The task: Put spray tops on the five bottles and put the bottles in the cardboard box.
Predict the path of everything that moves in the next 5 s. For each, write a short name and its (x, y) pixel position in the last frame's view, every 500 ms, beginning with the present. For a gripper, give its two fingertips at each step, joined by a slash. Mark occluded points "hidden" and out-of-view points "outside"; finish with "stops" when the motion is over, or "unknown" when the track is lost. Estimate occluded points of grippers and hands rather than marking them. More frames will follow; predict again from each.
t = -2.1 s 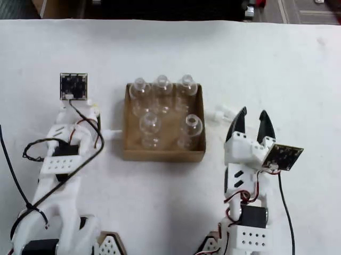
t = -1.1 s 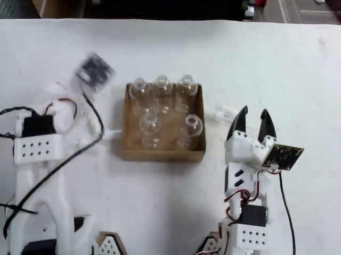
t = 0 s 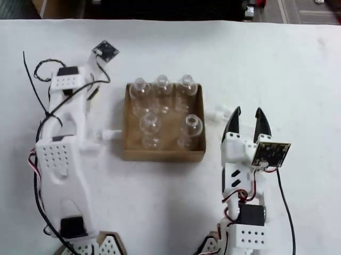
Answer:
white spray top: (87, 125) (84, 124) hidden hidden hidden hidden (66, 107) (62, 105) stops
white spray top: (88, 146) (88, 146) (88, 146) (88, 146) (88, 146) (88, 146) (88, 146) (88, 147) (87, 152) stops
left gripper: (80, 100)/(90, 106) (67, 97)/(76, 103) (69, 99)/(91, 108) (68, 108)/(85, 115) (61, 115)/(74, 120) (50, 104)/(62, 106) (40, 96)/(52, 95) (31, 112)/(46, 109) (22, 159)/(48, 152) (33, 116)/(53, 124) (40, 93)/(58, 109)

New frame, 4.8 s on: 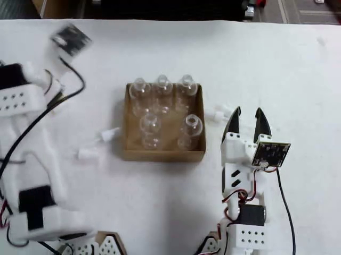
left gripper: (39, 90)/(56, 108) (42, 97)/(60, 112) (46, 103)/(64, 115) (49, 109)/(68, 119) (55, 110)/(74, 121) (56, 110)/(76, 120) (57, 110)/(73, 118) (58, 108)/(68, 115) (53, 84)/(61, 89) (53, 48)/(64, 52) (69, 44)/(82, 46)
right gripper: (239, 106)/(259, 107) (237, 107)/(256, 107) (234, 107)/(254, 107) stops

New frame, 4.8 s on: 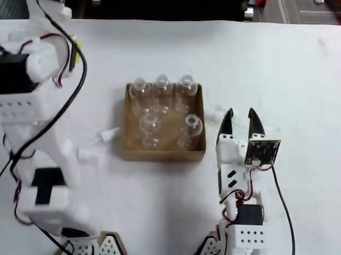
white spray top: hidden hidden hidden (97, 59) (115, 38) (128, 33) (138, 38) (134, 40) (127, 37) (128, 38) (130, 41)
left gripper: (66, 43)/(78, 44) (74, 46)/(88, 48) (82, 50)/(98, 52) (92, 49)/(110, 51) (110, 27)/(127, 31) (124, 21)/(141, 26) (136, 25)/(151, 31) (130, 28)/(146, 32) (122, 26)/(138, 28) (123, 26)/(139, 29) (125, 30)/(141, 32)

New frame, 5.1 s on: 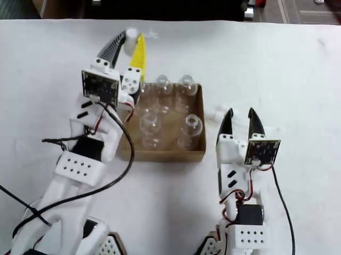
white spray top: (131, 41) (133, 41) (137, 59) (139, 67) (139, 73) (138, 79) (138, 84) stops
left gripper: (126, 30)/(141, 33) (128, 30)/(143, 33) (134, 49)/(147, 52) (136, 57)/(149, 59) (110, 63)/(126, 63) (84, 69)/(102, 67) (65, 79)/(85, 76) (73, 106)/(92, 102) (76, 111)/(94, 108) stops

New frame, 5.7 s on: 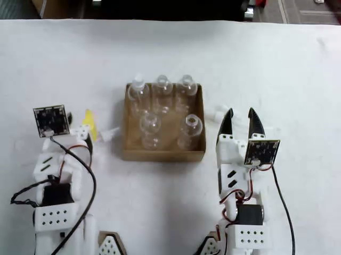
left gripper: (70, 112)/(88, 109) (61, 119)/(78, 123) (52, 126)/(68, 137) (75, 129)/(91, 146) (90, 125)/(105, 143) (98, 125)/(113, 141) (102, 129)/(115, 144) (103, 131)/(115, 147) (104, 134)/(116, 149) (105, 135)/(116, 148) (105, 135)/(110, 143)

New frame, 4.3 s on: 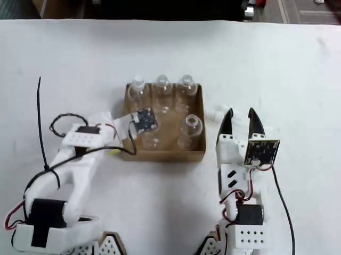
left gripper: (105, 135)/(118, 151) (105, 135)/(112, 144) (105, 135)/(110, 142) (105, 135)/(110, 142) (105, 135)/(110, 142) (103, 133)/(111, 145) (102, 132)/(112, 147) (101, 131)/(113, 148) (103, 133)/(112, 146) (103, 134)/(108, 142) (98, 124)/(103, 133)

